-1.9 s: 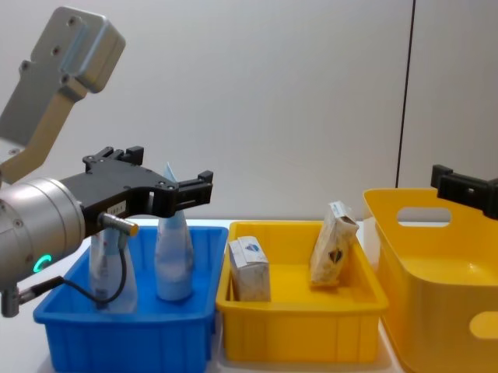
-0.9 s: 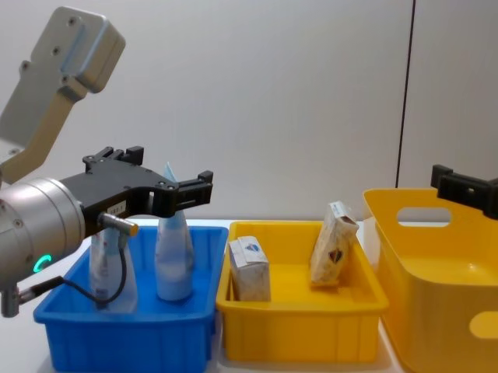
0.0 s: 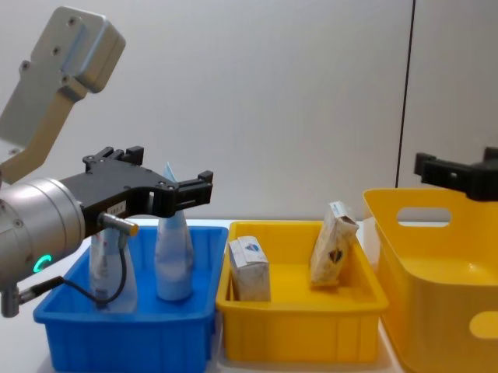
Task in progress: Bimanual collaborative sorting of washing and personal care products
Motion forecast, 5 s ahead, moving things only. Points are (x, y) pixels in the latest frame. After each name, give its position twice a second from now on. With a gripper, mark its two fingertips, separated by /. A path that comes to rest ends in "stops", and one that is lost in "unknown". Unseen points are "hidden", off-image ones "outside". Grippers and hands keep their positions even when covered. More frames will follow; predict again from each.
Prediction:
right gripper: (419, 165)/(489, 157) (352, 177)/(410, 171) (286, 189)/(330, 184) (249, 240)/(285, 231) (233, 263)/(265, 253) (230, 270)/(261, 260) (226, 268)/(258, 260) (223, 264)/(254, 257) (221, 261)/(251, 255) (220, 264)/(249, 258) (219, 268)/(247, 260)

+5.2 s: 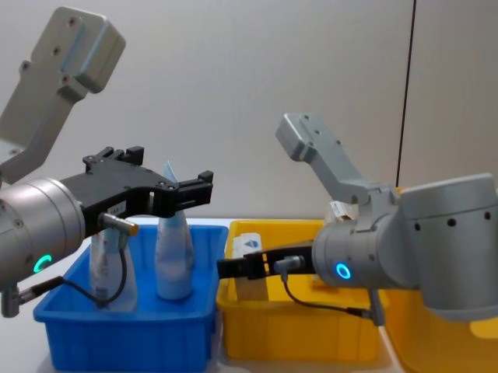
white tissue pack: (250, 270) (254, 271) (258, 271) (262, 265) (265, 246) (318, 177) (395, 164) (474, 170) (496, 170) hidden hidden
left gripper: (138, 155)/(208, 186) (138, 155)/(208, 186) (138, 155)/(208, 186) (138, 155)/(208, 186) (138, 155)/(208, 186) (138, 155)/(208, 186) (138, 155)/(208, 186) (138, 155)/(208, 186) (138, 155)/(208, 186) (137, 152)/(207, 184) (106, 155)/(179, 183)
right gripper: (219, 269)/(247, 261) (228, 269)/(253, 263) (237, 270)/(259, 264) (245, 260)/(264, 255) (250, 234)/(269, 229) (302, 161)/(322, 157) (381, 147)/(400, 143) (464, 149)/(482, 146) (490, 153)/(496, 148) (484, 154)/(496, 148) (484, 155)/(496, 149)

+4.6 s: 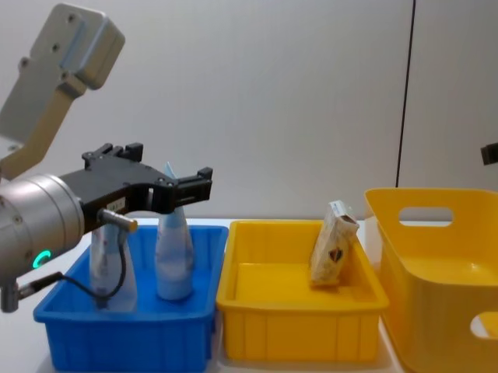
blue and white tube: (112, 256) (112, 256) (112, 256) (112, 256) (112, 256) (114, 256) (124, 255) (134, 256) (140, 256) stops
left gripper: (137, 152)/(207, 183) (98, 156)/(172, 183) (59, 161)/(136, 183) (66, 198)/(141, 218) (85, 212)/(158, 232) (99, 219)/(169, 242) (114, 222)/(178, 245) (131, 223)/(171, 241) (144, 225)/(165, 237) stops

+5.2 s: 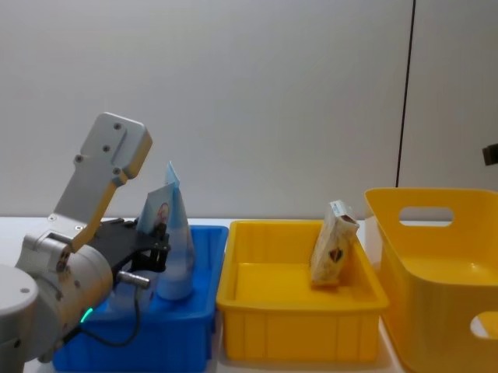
blue and white tube: (142, 256) (143, 253) (131, 246) (114, 221) (124, 181) (142, 130) (196, 87) (251, 44) (299, 8) (322, 1) (328, 7)
left gripper: (147, 227)/(163, 236) (143, 224)/(159, 232) (130, 216)/(147, 223) (114, 191)/(129, 197) (114, 153)/(131, 158) (125, 100)/(142, 103) (171, 64)/(187, 66) (218, 29)/(232, 29) (259, 0)/(273, 0) (282, 0)/(296, 0) (291, 0)/(305, 0)
right gripper: (485, 155)/(496, 149) (485, 155)/(496, 149) (485, 155)/(496, 149) (485, 155)/(496, 149) (485, 155)/(496, 149) (485, 155)/(496, 149) (455, 142)/(482, 131) (426, 129)/(465, 114) (406, 120)/(455, 99) (422, 124)/(469, 95) (416, 111)/(461, 83)

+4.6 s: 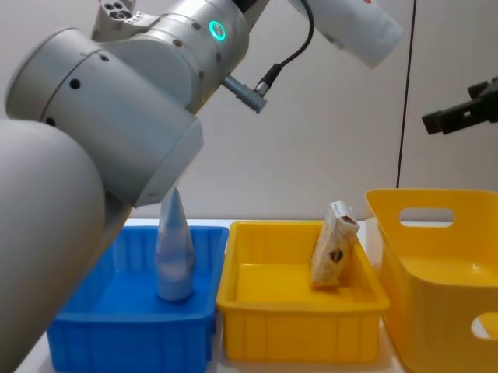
blue and white tube: (327, 0) (328, 9) (330, 18) (327, 23) (320, 27) (316, 30) (314, 30) (311, 30) (308, 30) stops
left gripper: (287, 0)/(301, 0) (292, 0)/(306, 0) (298, 0)/(312, 0) (296, 0)/(310, 0) (291, 0)/(305, 0) (287, 0)/(301, 0) (284, 0)/(298, 0) (283, 0)/(297, 0) (281, 0)/(296, 0) (279, 0)/(299, 0) (267, 0)/(313, 0)
right gripper: (426, 124)/(472, 95) (414, 108)/(458, 80) (402, 92)/(445, 65) (380, 86)/(421, 59) (353, 87)/(390, 58) (322, 86)/(357, 54) (291, 81)/(328, 49) (281, 79)/(314, 49) (281, 76)/(302, 54) (282, 75)/(297, 57) (282, 75)/(297, 57)

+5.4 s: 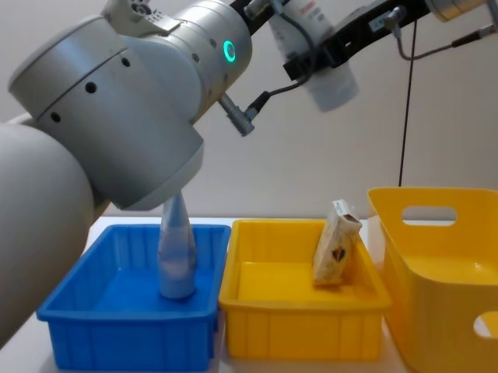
blue and white tube: (308, 29) (361, 11) (397, 9) (406, 31) (426, 50) (454, 65) (471, 73) (480, 76) (464, 167) (444, 257) (446, 259)
right gripper: (287, 72)/(303, 54) (346, 47)/(360, 30) (384, 42)/(397, 26) (391, 67)/(405, 50) (414, 86)/(428, 69) (447, 102)/(460, 83) (468, 112)/(481, 92) (481, 120)/(493, 97) (481, 127)/(496, 93) (475, 131)/(496, 88) (474, 132)/(496, 89)

